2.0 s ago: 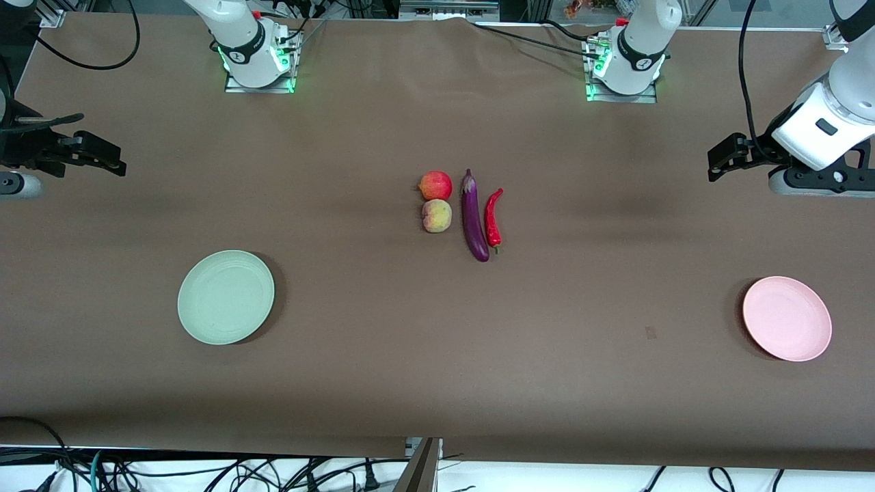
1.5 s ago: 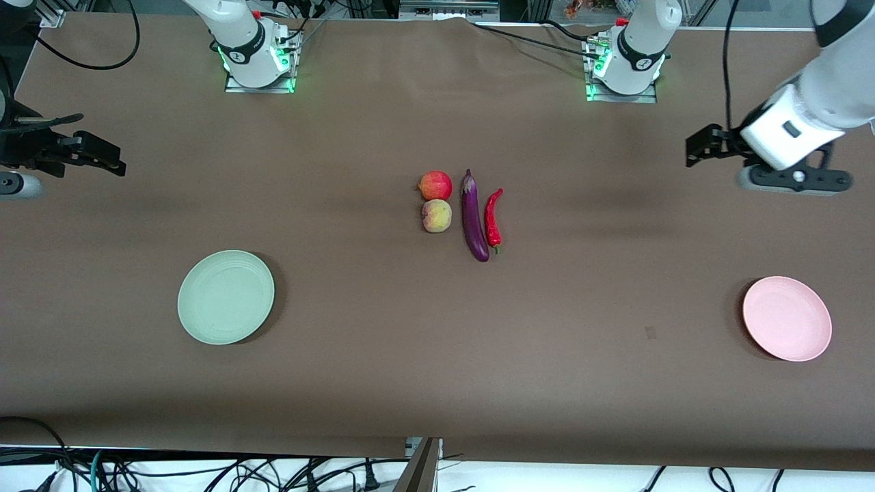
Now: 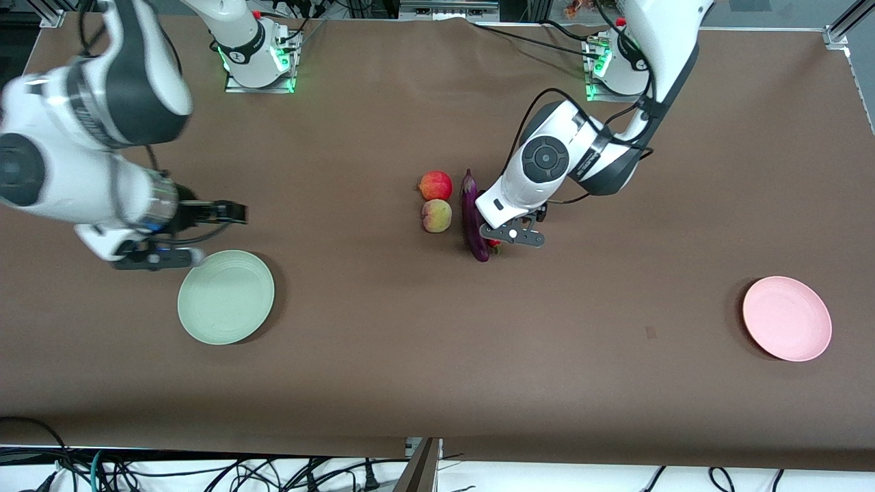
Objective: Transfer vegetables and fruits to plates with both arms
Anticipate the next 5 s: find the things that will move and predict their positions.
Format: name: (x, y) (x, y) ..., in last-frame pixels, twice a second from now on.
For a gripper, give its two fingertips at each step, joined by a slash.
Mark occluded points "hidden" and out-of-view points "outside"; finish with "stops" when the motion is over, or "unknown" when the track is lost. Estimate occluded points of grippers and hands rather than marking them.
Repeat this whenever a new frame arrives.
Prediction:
red apple: (435, 186) (435, 186) (435, 186) (435, 186) (435, 186) (435, 186) (435, 186) (436, 189) (434, 192) (384, 226) (287, 272)
yellow-pink peach: (436, 216) (436, 216) (436, 216) (436, 216) (436, 216) (436, 216) (436, 216) (436, 216) (438, 221) (448, 242) (453, 246)
red chili pepper: (492, 219) hidden hidden hidden hidden hidden (750, 294) (784, 313) (785, 311) (779, 315) (779, 316)
robot's left gripper: (484, 211)/(521, 218) (481, 218)/(510, 220) (481, 222)/(503, 223) (489, 223)/(497, 224) (547, 226)/(557, 226) (648, 258)/(658, 260) (742, 294)/(753, 299) (779, 310)/(788, 315) (779, 308)/(789, 314) (775, 304)/(812, 326) (783, 277)/(827, 299)
robot's right gripper: (201, 222)/(246, 220) (279, 219)/(322, 215) (307, 215)/(349, 209) (367, 193)/(406, 191) (401, 172)/(438, 173) (416, 166)/(451, 168) (418, 179)/(452, 180) (419, 185)/(449, 185) (419, 188)/(447, 189) (376, 214)/(408, 216) (263, 271)/(297, 270)

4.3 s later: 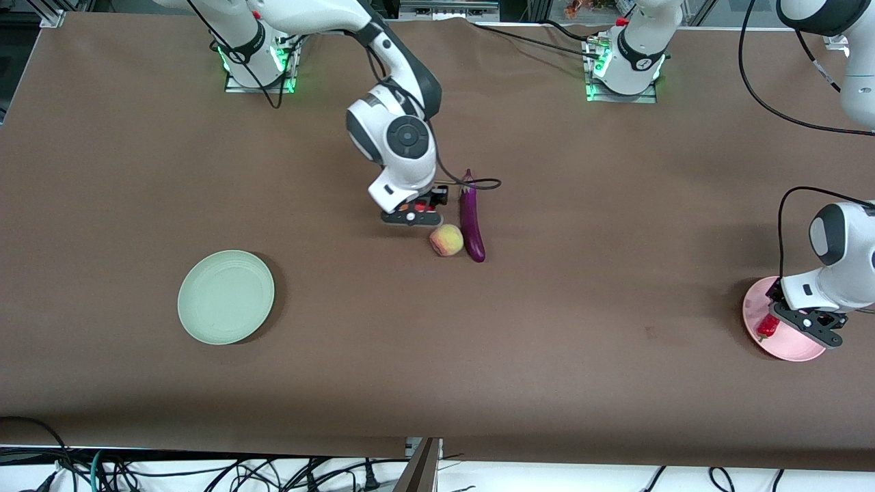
red apple: (418, 208) (321, 260) (224, 295) (202, 304) (199, 305) (197, 304) hidden (197, 303) stops
yellow-pink peach: (446, 241) (452, 246) (453, 246) (453, 246) (453, 246) (453, 246) (453, 246) (453, 246) (456, 250) stops
purple eggplant: (470, 217) (472, 217) (472, 217) (472, 217) (472, 217) (472, 217) (472, 217) (472, 218) (499, 221) (578, 232) (710, 273)
robot's left gripper: (774, 304)/(800, 320) (779, 292)/(822, 315) (759, 254)/(808, 269) (730, 221)/(785, 232) (623, 225)/(671, 230) (517, 232)/(557, 237) (467, 218)/(501, 225) (454, 200)/(483, 206) (481, 205)/(494, 207) (565, 214)/(580, 215) (698, 253)/(715, 256)
robot's right gripper: (399, 204)/(430, 206) (305, 252)/(339, 252) (196, 296)/(231, 292) (179, 303)/(213, 297) (176, 302)/(215, 295) (191, 309)/(230, 303) (239, 302)/(276, 298) (279, 294)/(315, 290) (312, 289)/(349, 287) (382, 271)/(418, 274) (426, 253)/(461, 256)

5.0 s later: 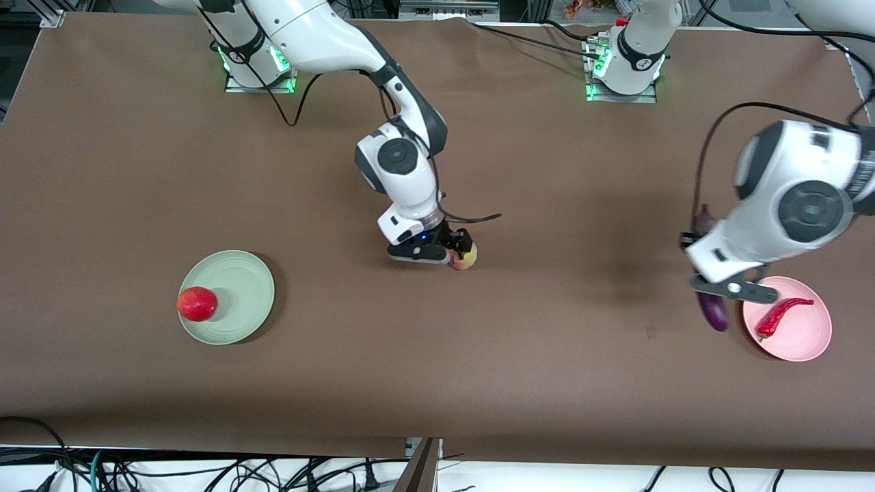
yellow-pink peach: (459, 254) (459, 254) (459, 255) (459, 257) (421, 265) (343, 280) (264, 295) (231, 297) (227, 286) (211, 273) (219, 278)
purple eggplant: (708, 272) (755, 287) (791, 304) (803, 316) (799, 319) (796, 318) (792, 317) stops
robot's left gripper: (693, 252)/(711, 255) (757, 275)/(774, 280) (799, 284)/(815, 292) (800, 300)/(815, 307) (795, 302)/(818, 314) (804, 301)/(852, 323) (810, 275)/(865, 298) (787, 248)/(846, 264) (738, 190)/(795, 192) (745, 177)/(799, 176) (744, 176)/(797, 174)
robot's right gripper: (425, 253)/(460, 257) (438, 243)/(474, 246) (440, 248)/(476, 250) (444, 253)/(474, 253) (438, 262)/(468, 263) (345, 292)/(380, 291) (227, 309)/(261, 299) (207, 301)/(239, 292) (187, 301)/(228, 290) (139, 261)/(188, 253) (104, 212)/(159, 206)

